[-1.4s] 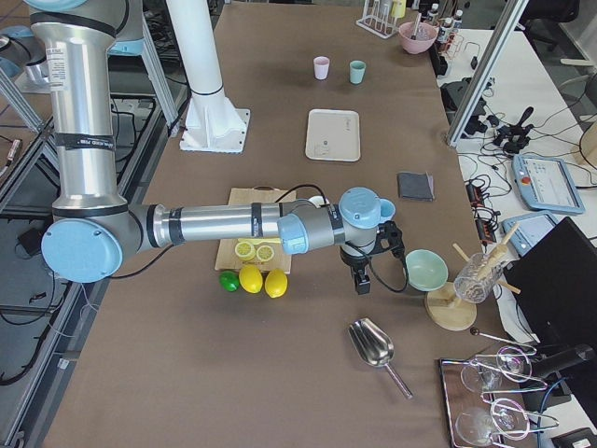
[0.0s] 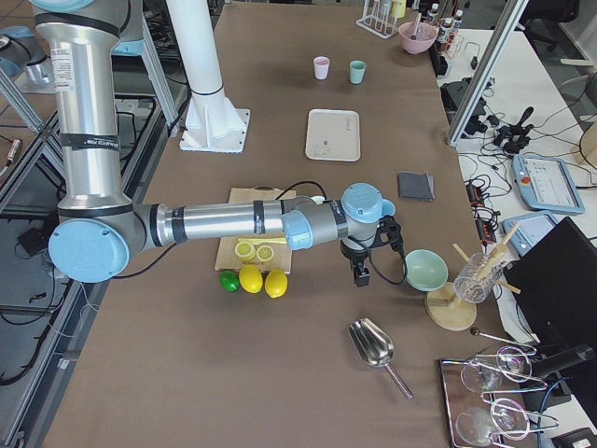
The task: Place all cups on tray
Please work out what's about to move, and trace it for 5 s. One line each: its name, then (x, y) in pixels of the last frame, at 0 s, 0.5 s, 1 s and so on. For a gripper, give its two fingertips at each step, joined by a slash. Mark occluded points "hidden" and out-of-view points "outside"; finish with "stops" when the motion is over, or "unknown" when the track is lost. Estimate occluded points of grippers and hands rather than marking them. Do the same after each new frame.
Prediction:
white cup: (317, 211) (317, 211) (317, 211) (317, 210) (317, 209) (318, 188) (320, 158) (321, 139) stops
pink cup: (321, 67) (321, 67) (321, 67) (321, 67) (321, 67) (323, 70) (326, 73) (328, 82) (327, 100) (325, 109) (325, 111)
robot's left gripper: outside (340, 7)/(338, 15) (334, 21)/(333, 29) (331, 29)/(330, 36) (325, 42)/(324, 50) (321, 53)/(320, 59) (322, 60)/(322, 61) (330, 74)/(330, 74) (328, 94)/(328, 94) (322, 100)/(323, 104) (328, 88)/(331, 98)
robot's right gripper: (349, 251)/(357, 279) (342, 213)/(349, 238) (330, 199)/(335, 222) (321, 205)/(326, 225) (319, 211)/(321, 220) (328, 185)/(329, 185) (327, 146)/(327, 146) (322, 141)/(322, 142) (338, 139)/(339, 151) (379, 172)/(384, 193) (394, 201)/(398, 223)

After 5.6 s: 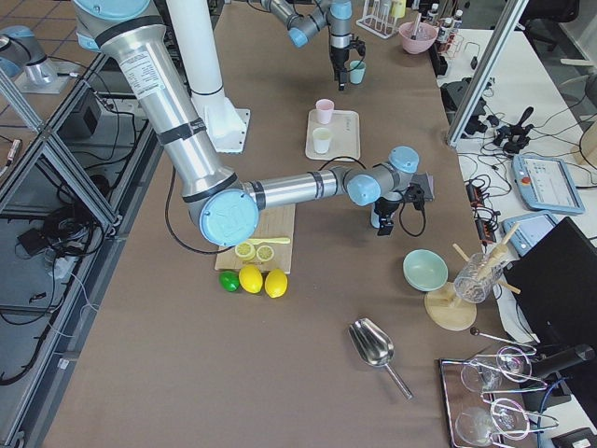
blue cup: (382, 214) (380, 184) (374, 159) (357, 145) (349, 138) stops
green cup: (357, 72) (357, 72) (357, 72) (357, 72) (356, 77) (355, 87) (351, 100) (343, 112) stops
robot's left gripper: (338, 75)/(342, 85) (357, 46)/(357, 57) (361, 40)/(361, 51) (356, 52)/(357, 61) (357, 64)/(357, 66) (362, 70)/(362, 70) (349, 92)/(349, 92) (343, 100)/(343, 101) (350, 81)/(353, 90) (356, 36)/(356, 46) outside/(349, 6)
robot's right gripper: (376, 214)/(380, 233) (380, 200)/(381, 205) (376, 157)/(376, 158) (356, 143)/(356, 144) (348, 144)/(348, 145) (356, 127)/(356, 143) (362, 134)/(363, 154) (362, 141)/(363, 161) (365, 143)/(366, 164) (372, 172)/(376, 195) (372, 216)/(380, 241)

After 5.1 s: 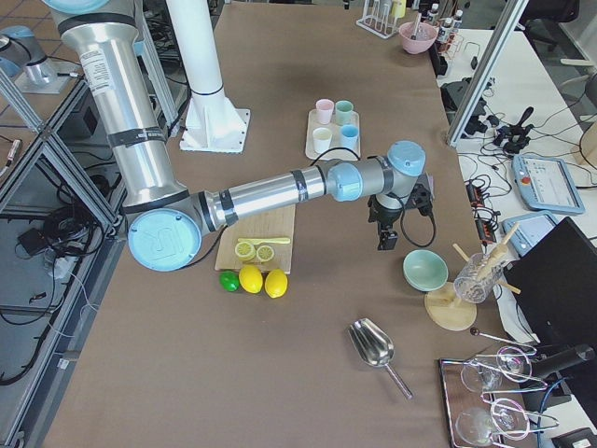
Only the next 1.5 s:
robot's left gripper: outside/(347, 4) outside stops
robot's right gripper: (371, 221)/(380, 246) (364, 248)/(373, 277) (360, 253)/(368, 282) (360, 253)/(368, 282)

